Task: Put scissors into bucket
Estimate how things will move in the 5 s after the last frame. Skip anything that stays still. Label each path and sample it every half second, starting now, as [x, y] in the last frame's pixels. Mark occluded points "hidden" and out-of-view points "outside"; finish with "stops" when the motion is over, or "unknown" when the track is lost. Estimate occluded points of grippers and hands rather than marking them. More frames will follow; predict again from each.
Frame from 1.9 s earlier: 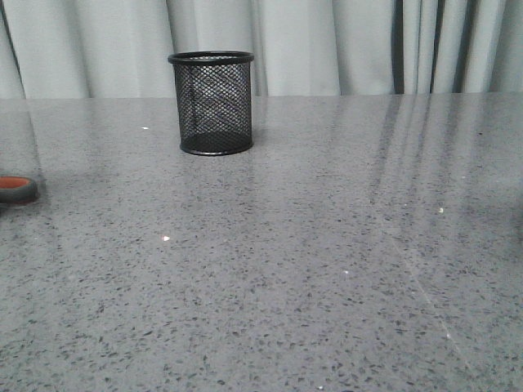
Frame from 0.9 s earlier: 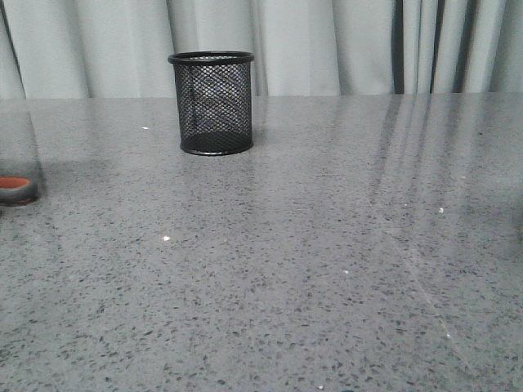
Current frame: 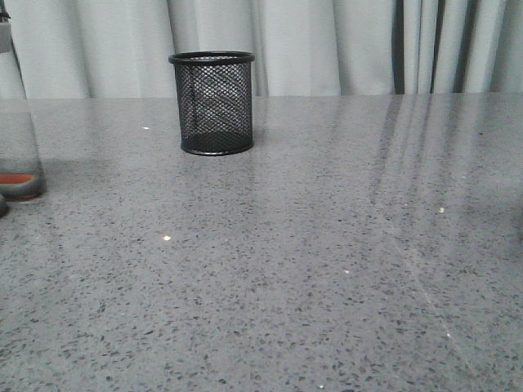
grey and orange scissors: [17, 189] [19, 188] [19, 185] [21, 132] [25, 60] hidden hidden hidden hidden hidden hidden

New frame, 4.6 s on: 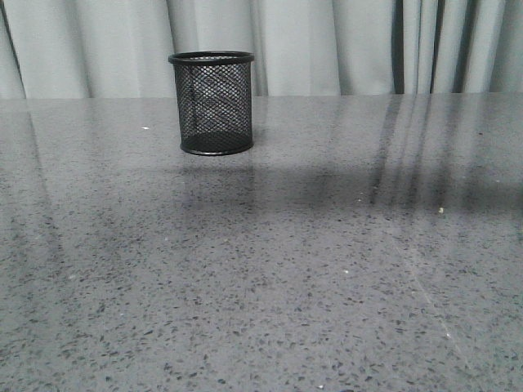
grey and orange scissors: hidden hidden hidden [232, 18] [235, 28] [238, 41] [236, 49] [240, 53] stops

